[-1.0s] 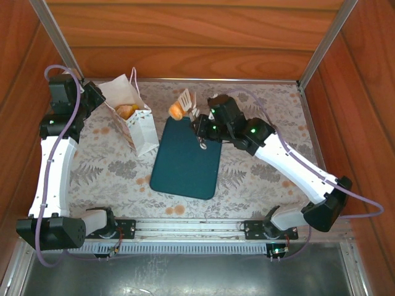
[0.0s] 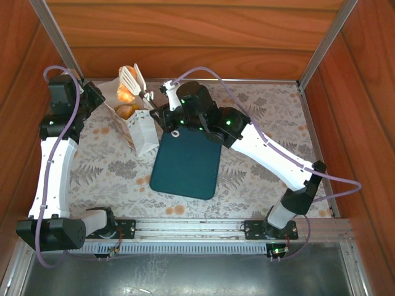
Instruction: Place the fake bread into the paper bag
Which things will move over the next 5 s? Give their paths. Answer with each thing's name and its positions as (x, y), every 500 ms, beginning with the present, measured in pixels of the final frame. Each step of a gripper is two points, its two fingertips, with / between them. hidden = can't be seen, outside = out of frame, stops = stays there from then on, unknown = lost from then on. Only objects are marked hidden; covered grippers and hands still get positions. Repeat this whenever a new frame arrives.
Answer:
orange fake bread: (127, 85) (124, 88) (131, 108) (139, 111) stops
serving tongs: (149, 99) (143, 100) (141, 102) (146, 95) (176, 103) (212, 114) (247, 126) (253, 132) (249, 136) stops
robot's left gripper: (99, 90)/(99, 90) (98, 90)/(98, 90) (98, 90)/(98, 90) (98, 90)/(98, 90) (89, 90)/(106, 75) (62, 92)/(81, 73) (56, 136)/(71, 115) (74, 145)/(91, 128) (78, 147)/(96, 132) stops
robot's right gripper: (152, 113)/(158, 110) (147, 113)/(153, 110) (144, 117)/(155, 110) (146, 114)/(156, 108) (168, 105)/(178, 101) (214, 107)/(224, 106) (246, 133)/(254, 135) (246, 143)/(253, 146) (241, 147)/(250, 151) (237, 146)/(249, 153) (235, 142)/(252, 152)

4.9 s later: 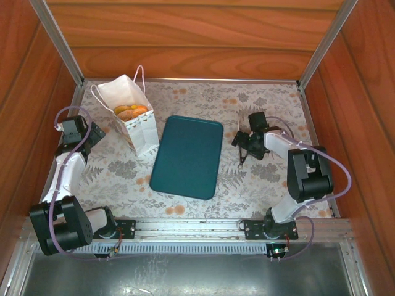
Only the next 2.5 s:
robot's left gripper: (79, 145)/(97, 130) (80, 141)/(100, 129) (82, 141)/(105, 133) (93, 136)/(115, 131) (95, 134)/(117, 130) (96, 132)/(118, 129)
robot's right gripper: (234, 144)/(252, 154) (244, 126)/(262, 136) (257, 127)/(277, 135) (259, 131)/(281, 135) (254, 132)/(275, 134) (254, 127)/(275, 129)

